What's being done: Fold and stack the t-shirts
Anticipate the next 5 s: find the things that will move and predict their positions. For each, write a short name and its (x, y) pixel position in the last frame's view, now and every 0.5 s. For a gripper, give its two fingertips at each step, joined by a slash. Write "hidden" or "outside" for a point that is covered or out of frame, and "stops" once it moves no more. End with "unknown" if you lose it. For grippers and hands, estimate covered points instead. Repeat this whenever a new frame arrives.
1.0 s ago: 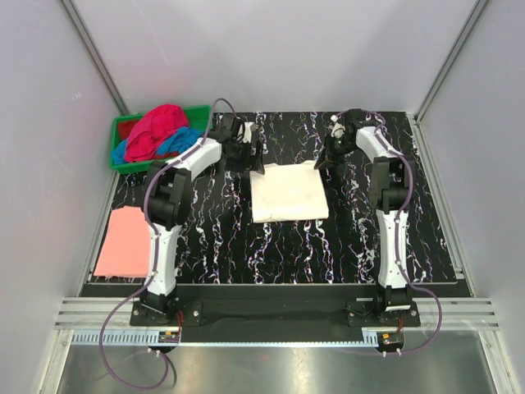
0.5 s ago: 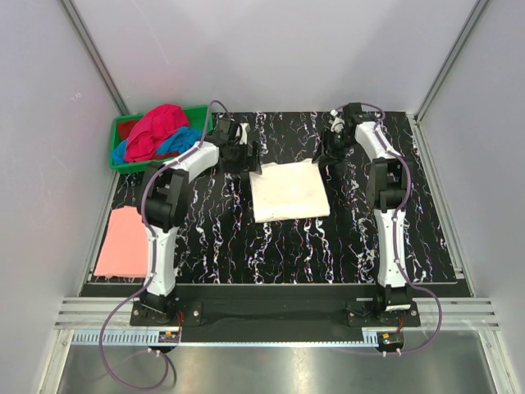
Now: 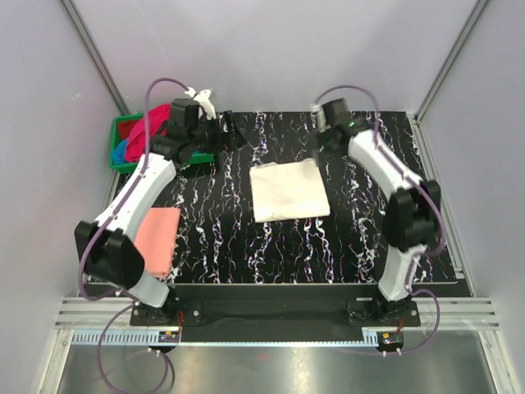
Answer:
cream folded t-shirt: (290, 191) (290, 191) (290, 191) (290, 191) (291, 190) (289, 185) (289, 181) (289, 180) (283, 190) (252, 199) (212, 204)
robot's left gripper: (222, 145)/(245, 142) (199, 191)/(219, 180) (193, 199)/(210, 186) (190, 201)/(206, 187) (206, 208)/(218, 189) (248, 204)/(256, 183) (261, 194)/(268, 172) (266, 191)/(272, 169) (268, 178)/(268, 178) (237, 168)/(238, 167) (192, 179)/(192, 178)
robot's right gripper: (320, 163)/(344, 153) (278, 218)/(283, 202) (263, 239)/(266, 218) (261, 230)/(262, 214) (264, 218)/(264, 218) (272, 198)/(272, 198) (274, 192)/(274, 192) (275, 186)/(275, 186) (273, 193)/(281, 172) (301, 204)/(322, 182) (304, 216)/(325, 195)

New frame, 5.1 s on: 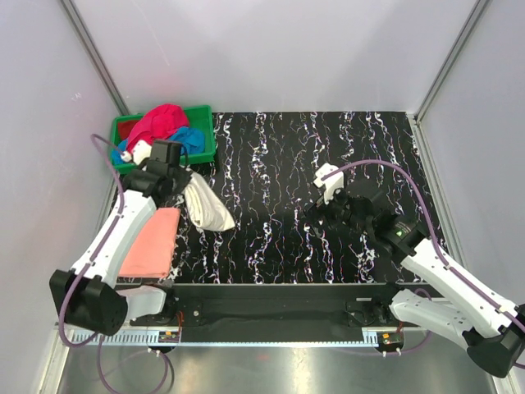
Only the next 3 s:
cream folded t-shirt: (206, 204) (177, 206) (159, 199) (154, 203) (149, 206) (148, 223) (149, 239)
robot's left gripper: (185, 180)/(185, 179) (152, 184)/(152, 184) (135, 174)/(135, 174) (123, 188)/(123, 187) (119, 188)/(120, 188) (114, 209)/(114, 208) (101, 256)/(115, 227)
robot's right gripper: (303, 217)/(324, 196) (302, 222)/(321, 200) (301, 225)/(320, 203) (301, 228)/(319, 206) (301, 231)/(319, 209) (300, 233)/(318, 211) (300, 235)/(317, 213)

